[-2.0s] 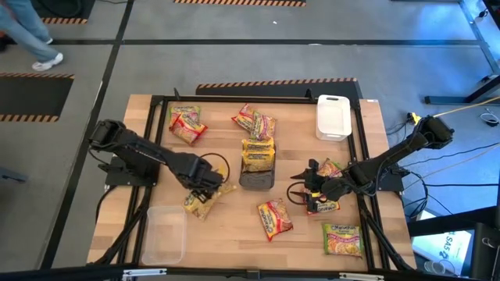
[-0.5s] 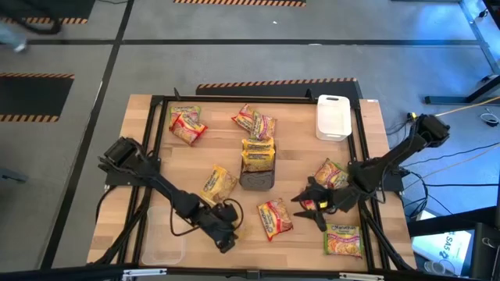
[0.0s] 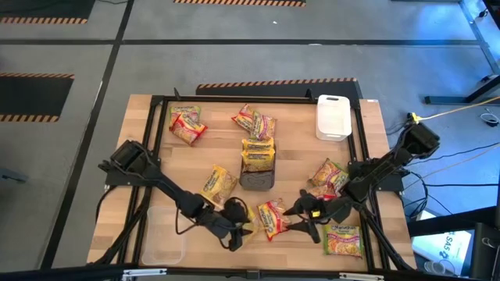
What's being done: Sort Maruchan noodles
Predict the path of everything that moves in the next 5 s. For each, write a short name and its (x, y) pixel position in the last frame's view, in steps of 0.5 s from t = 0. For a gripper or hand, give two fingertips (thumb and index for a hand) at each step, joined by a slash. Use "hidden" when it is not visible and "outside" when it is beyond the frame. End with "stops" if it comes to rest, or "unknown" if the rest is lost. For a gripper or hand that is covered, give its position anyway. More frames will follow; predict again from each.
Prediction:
robot's left gripper: (250, 223)/(252, 233) (235, 233)/(238, 242) (233, 235)/(236, 244) (235, 234)/(237, 243) (235, 233)/(238, 242) (231, 240)/(234, 249) (232, 232)/(237, 239) (233, 229)/(237, 237) (234, 233)/(236, 242) (224, 232)/(228, 240) (229, 236)/(232, 244)
robot's right gripper: (285, 226)/(283, 215) (269, 226)/(269, 212) (253, 227)/(258, 213) (249, 228)/(255, 217) (249, 230)/(256, 218) (253, 222)/(260, 210) (251, 225)/(258, 213) (247, 230)/(253, 219) (244, 234)/(248, 223) (245, 235)/(249, 222) (251, 233)/(257, 221)

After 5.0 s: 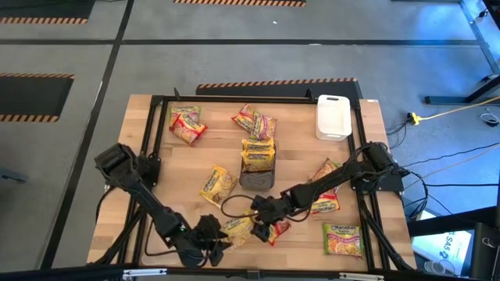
yellow Maruchan noodle packet: (237, 230) (237, 232) (237, 229) (236, 228) (235, 229) (238, 229) (255, 227) (267, 222) (262, 220) (259, 215) (258, 193)
red Maruchan noodle packet: (273, 222) (287, 216) (286, 216) (282, 216) (279, 215) stops
black floor mat with striped edges: (31, 97) (31, 97) (31, 97) (31, 95) (25, 82) (20, 61) (27, 36) (40, 13) (44, 14) (45, 35) (37, 144)
robot's left gripper: (229, 236)/(232, 244) (230, 236)/(233, 244) (228, 237)/(231, 246) (227, 239)/(230, 247) (229, 236)/(232, 245) (228, 239)/(231, 248) (241, 229)/(243, 239) (256, 214)/(257, 230) (261, 215)/(260, 230) (260, 216)/(260, 224) (251, 191)/(251, 198)
robot's right gripper: (251, 233)/(257, 221) (259, 226)/(266, 214) (248, 234)/(254, 222) (241, 237)/(246, 226) (238, 235)/(242, 226) (242, 233)/(243, 229) (263, 232)/(262, 227) (278, 227)/(277, 221) (267, 224)/(267, 218) (264, 221)/(263, 213) (292, 216)/(292, 204)

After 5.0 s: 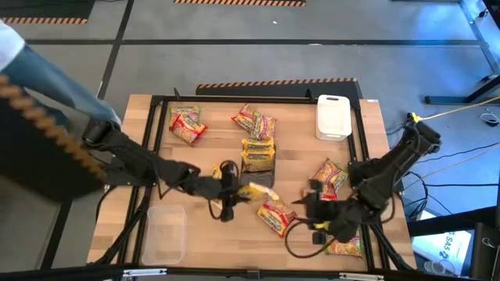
yellow Maruchan noodle packet: (258, 193) (259, 163) (259, 163) (259, 163) (259, 162) (258, 165) stops
yellow Maruchan noodle packet: (219, 187) (219, 187) (219, 187) (219, 187) (219, 187) (219, 187) (219, 187) (219, 187) (221, 206) (233, 227) (236, 237)
black floor mat with striped edges: (37, 144) (35, 183) (49, 184) (64, 185) (78, 186) (76, 195) stops
hand on the left: outside (34, 97)/(41, 105) (33, 84)/(35, 92) (31, 72)/(29, 78) (30, 59)/(23, 64) outside (48, 73)/(43, 79) (109, 34)/(106, 41) (147, 27)/(152, 31) (159, 17)/(160, 23) outside
hand on the right: outside outside outside outside outside (45, 34)/(52, 37) (68, 26)/(73, 27) (118, 5)/(123, 9) (112, 11)/(116, 13) outside outside
robot's left gripper: (251, 191)/(251, 198) (253, 163)/(253, 170) (252, 161)/(253, 167) (253, 167)/(253, 173) (255, 164)/(255, 173) (251, 154)/(252, 163) (221, 173)/(225, 182) (217, 177)/(225, 183) (222, 197)/(227, 205) (231, 222)/(233, 232) (237, 230)/(238, 241)
robot's right gripper: (292, 216)/(292, 204) (302, 209)/(305, 200) (301, 207)/(304, 198) (301, 209)/(303, 199) (300, 209)/(303, 200) (300, 210)/(303, 200) (300, 209)/(302, 199) (299, 209)/(302, 199) (299, 212)/(301, 202) (288, 225)/(288, 215) (278, 219)/(279, 210)

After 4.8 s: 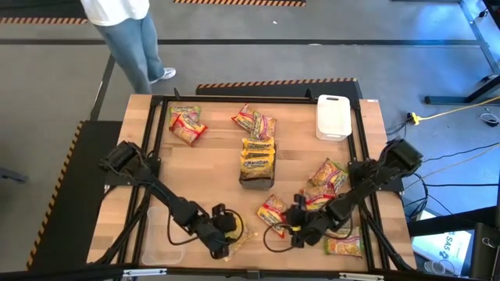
yellow Maruchan noodle packet: (236, 237) (236, 237) (236, 237) (236, 237) (234, 236) (235, 234) (238, 234) (239, 232) (240, 230) (252, 238) (258, 242)
red Maruchan noodle packet: (277, 215) (280, 201) (283, 198) stops
black floor mat with striped edges: (278, 101) (278, 101) (278, 101) (278, 101) (278, 101) (278, 101) (278, 101) (278, 101) (278, 101) (270, 95) (230, 78)
hand on the left: outside outside (132, 35)/(130, 41) (128, 39)/(125, 44) (130, 40)/(127, 45) (131, 47)/(127, 52) (146, 70)/(143, 78) (151, 77)/(148, 85) (152, 78)/(148, 86) (151, 68)/(147, 77) outside
hand on the right: outside outside outside outside outside (177, 23)/(181, 27) (192, 69)/(197, 72) (196, 83)/(203, 85) (197, 87)/(206, 86) (196, 58)/(204, 60) (172, 20)/(179, 21)
robot's left gripper: (235, 230)/(236, 240) (238, 231)/(239, 242) (238, 231)/(239, 242) (221, 234)/(224, 245) (221, 237)/(224, 247) (224, 233)/(227, 243) (227, 232)/(229, 242) (229, 232)/(231, 242) (231, 230)/(234, 240) (233, 234)/(236, 245) (248, 232)/(250, 248)
robot's right gripper: (279, 225)/(280, 216) (282, 209)/(285, 200) (280, 216)/(282, 206) (262, 229)/(265, 214) (256, 227)/(260, 214) (252, 230)/(255, 218) (244, 235)/(249, 225) (239, 236)/(245, 226) (240, 233)/(242, 226) (256, 240)/(257, 233) (263, 245)/(263, 239)

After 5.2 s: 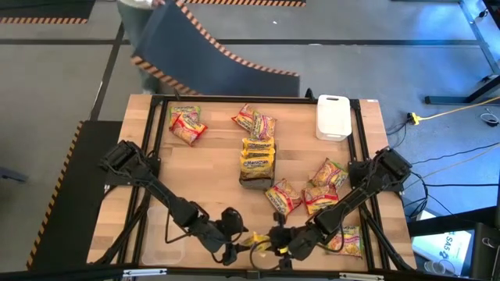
yellow Maruchan noodle packet: (257, 242) (250, 240) (249, 239) (248, 237) (255, 233) (264, 202) (267, 175) (263, 168) (258, 172) (255, 176) (255, 176)
black floor mat with striped edges: (206, 69) (168, 45) (121, 35) (51, 43) hidden hidden hidden hidden hidden hidden hidden
robot's left gripper: (249, 232)/(250, 249) (249, 238)/(249, 255) (249, 241)/(249, 250) (248, 241)/(248, 249) (251, 235)/(251, 242) (262, 208)/(262, 215) (262, 169)/(262, 177) (256, 169)/(255, 175) (252, 173)/(251, 179) (250, 175)/(249, 182) (248, 172)/(247, 182)
robot's right gripper: (261, 248)/(260, 242) (253, 245)/(252, 238) (250, 244)/(250, 238) (260, 251)/(257, 235) (292, 251)/(288, 234) (304, 242)/(299, 226) (301, 232)/(297, 216) (297, 225)/(295, 210) stops

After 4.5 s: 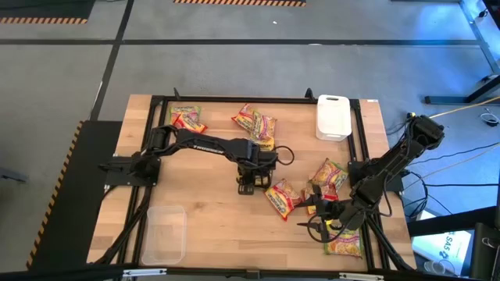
red Maruchan noodle packet: (284, 197) (284, 197) (284, 197) (284, 197) (279, 205) (269, 220) (267, 224) (269, 222) stops
robot's left gripper: (250, 175)/(249, 182) (248, 172)/(247, 182) (256, 175)/(257, 186) (259, 224)/(260, 236) (257, 228)/(260, 239) (258, 226)/(261, 237) (248, 235)/(252, 245) (253, 213)/(259, 221) (253, 216)/(258, 225) (253, 237)/(257, 246) (257, 233)/(261, 242)
robot's right gripper: (297, 224)/(295, 209) (297, 224)/(295, 209) (297, 224)/(295, 209) (295, 217)/(293, 202) (292, 202)/(292, 198) (275, 222)/(275, 221) (288, 212)/(288, 212) (281, 236)/(281, 236) (286, 236)/(286, 236) (288, 213)/(289, 209) (281, 225)/(286, 212)

